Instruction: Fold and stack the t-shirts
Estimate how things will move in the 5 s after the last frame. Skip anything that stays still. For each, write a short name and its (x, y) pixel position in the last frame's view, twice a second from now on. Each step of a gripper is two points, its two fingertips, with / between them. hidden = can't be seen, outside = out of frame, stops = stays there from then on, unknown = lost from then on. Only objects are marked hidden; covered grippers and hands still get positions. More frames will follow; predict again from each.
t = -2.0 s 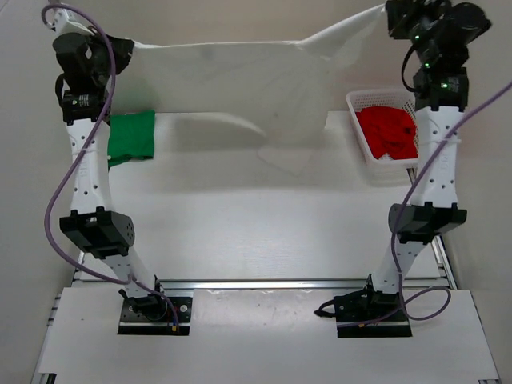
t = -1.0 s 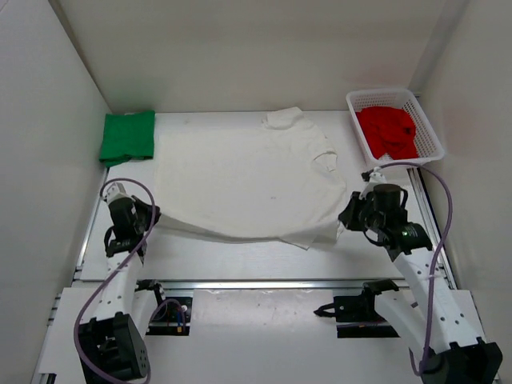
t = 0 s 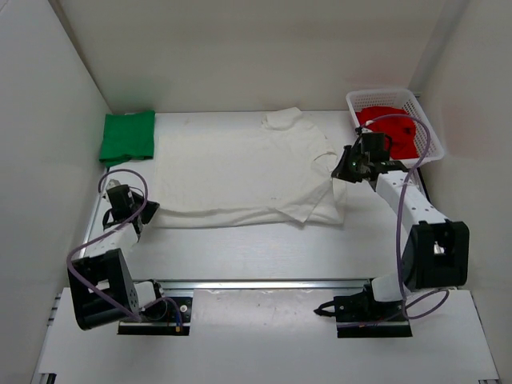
robot's left gripper: (156, 203)/(156, 203) (155, 190)/(155, 190) (148, 189)/(154, 178) (151, 219)/(156, 208) (160, 217)/(162, 212) (159, 209)/(159, 209) (155, 208)/(155, 208) (150, 205)/(152, 201) (172, 193)/(174, 189) (178, 192)/(179, 188) (237, 184)/(240, 182)
robot's right gripper: (334, 176)/(334, 176) (332, 147)/(332, 147) (323, 141)/(328, 142) (332, 181)/(333, 181) (332, 194)/(339, 197) (334, 193)/(334, 193) (337, 174)/(337, 174) (344, 173)/(347, 175) (344, 194)/(344, 194) (348, 188)/(349, 188) (319, 194)/(319, 194)

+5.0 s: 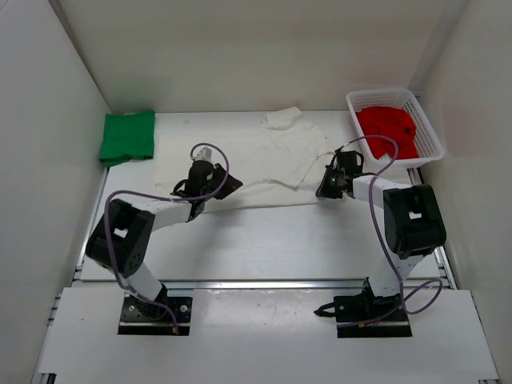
white t-shirt: (249, 165) (254, 171) (258, 175) (258, 175) (258, 175) (258, 175) (258, 175) (258, 175) (258, 175) (258, 176) (260, 189)
robot's left gripper: (237, 184)/(240, 182) (224, 209)/(227, 206) (217, 202)/(222, 199) (213, 206)/(217, 203) (209, 206)/(213, 203) (207, 203)/(211, 200) (208, 205)/(212, 201) (211, 206)/(215, 202) (211, 207)/(215, 203) (209, 199)/(214, 196) (204, 202)/(208, 198)
robot's right gripper: (319, 194)/(319, 194) (326, 213)/(326, 213) (304, 201)/(310, 203) (297, 200)/(300, 201) (294, 190)/(294, 190) (296, 193)/(300, 194) (297, 201)/(302, 203) (296, 196)/(296, 196) (289, 175)/(289, 175) (276, 173)/(283, 173) (282, 204)/(282, 204)

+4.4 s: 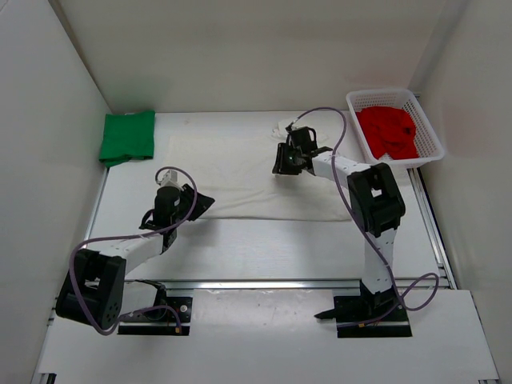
white t-shirt: (258, 175) (260, 187) (262, 199) (264, 207) (264, 207) (264, 207) (264, 207) (265, 199) stops
robot's left gripper: (209, 202)/(213, 198) (207, 202)/(211, 198) (204, 222)/(207, 219) (197, 194)/(203, 189) (178, 168)/(185, 160) (171, 167)/(178, 161) (167, 168)/(174, 162) (166, 169)/(173, 162) (163, 168)/(170, 161) (162, 160)/(170, 154) (163, 162)/(172, 157)
robot's right gripper: (276, 172)/(281, 173) (281, 199)/(281, 199) (285, 224)/(285, 224) (297, 203)/(297, 203) (320, 157)/(328, 160) (315, 137)/(324, 139) (315, 148)/(315, 148) (317, 119)/(321, 119) (331, 142)/(338, 143) (306, 139)/(317, 141) (307, 137)/(311, 138)

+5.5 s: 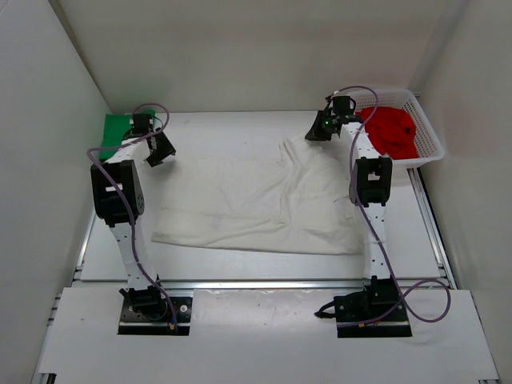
white t-shirt: (264, 200) (264, 200) (264, 200) (264, 200) (264, 199) (262, 203) (259, 210) (257, 215) stops
robot's left gripper: (162, 161)/(174, 153) (174, 153)/(181, 149) (172, 154)/(179, 150) (176, 152)/(176, 152) (173, 155)/(173, 155) (174, 159)/(174, 159) (169, 160)/(169, 160) (159, 159)/(159, 159) (163, 191)/(165, 190) (172, 172)/(179, 168) (219, 216)/(226, 215)
robot's right gripper: (307, 139)/(307, 139) (305, 139)/(305, 139) (305, 139)/(305, 139) (307, 138)/(307, 138) (311, 128)/(311, 128) (314, 158)/(314, 158) (329, 170)/(329, 170) (338, 182)/(338, 182) (337, 230)/(337, 230) (332, 216)/(332, 216) (294, 241)/(304, 241)

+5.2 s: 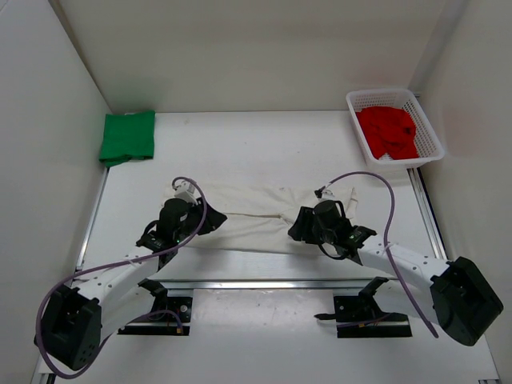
robot's left gripper: (220, 217)/(226, 215) (228, 221)/(234, 220) (276, 233)/(285, 234) (283, 229)/(294, 233) (283, 226)/(292, 231) (286, 228)/(295, 233) (291, 232)/(292, 232) (289, 232)/(289, 233) (278, 240)/(281, 241) (255, 210)/(262, 209) (218, 188)/(222, 184)
robot's right gripper: (291, 233)/(300, 235) (290, 235)/(295, 236) (312, 214)/(318, 216) (314, 215)/(319, 216) (315, 212)/(320, 214) (317, 211)/(321, 212) (315, 212)/(319, 213) (324, 217)/(331, 219) (324, 226)/(329, 228) (338, 209)/(339, 209) (345, 199)/(349, 202)

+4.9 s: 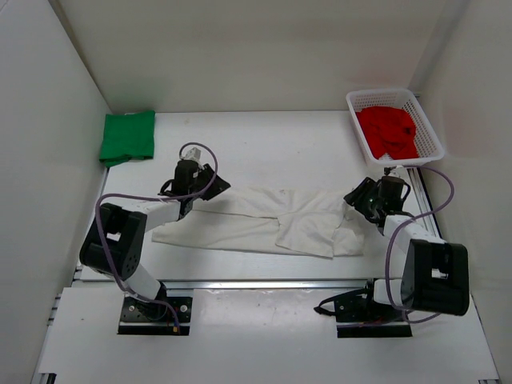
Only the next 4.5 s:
white t-shirt: (259, 219) (259, 219) (259, 218) (259, 217) (257, 211) (240, 178) (240, 178) (240, 178) (241, 179) (262, 187)
robot's left gripper: (224, 187)/(230, 184) (201, 198)/(204, 194) (188, 197)/(190, 192) (216, 183)/(222, 180) (219, 195)/(226, 193) (217, 202)/(224, 200) (203, 199)/(204, 198) (205, 200)/(206, 200) (208, 198)/(208, 198) (218, 206)/(221, 205)
robot's right gripper: (346, 199)/(352, 203) (347, 198)/(347, 198) (346, 188)/(351, 192) (328, 186)/(328, 186) (299, 202)/(299, 202) (265, 144)/(265, 144) (252, 144)/(254, 144) (238, 222)/(244, 223) (225, 216)/(226, 216) (293, 215)/(296, 217)

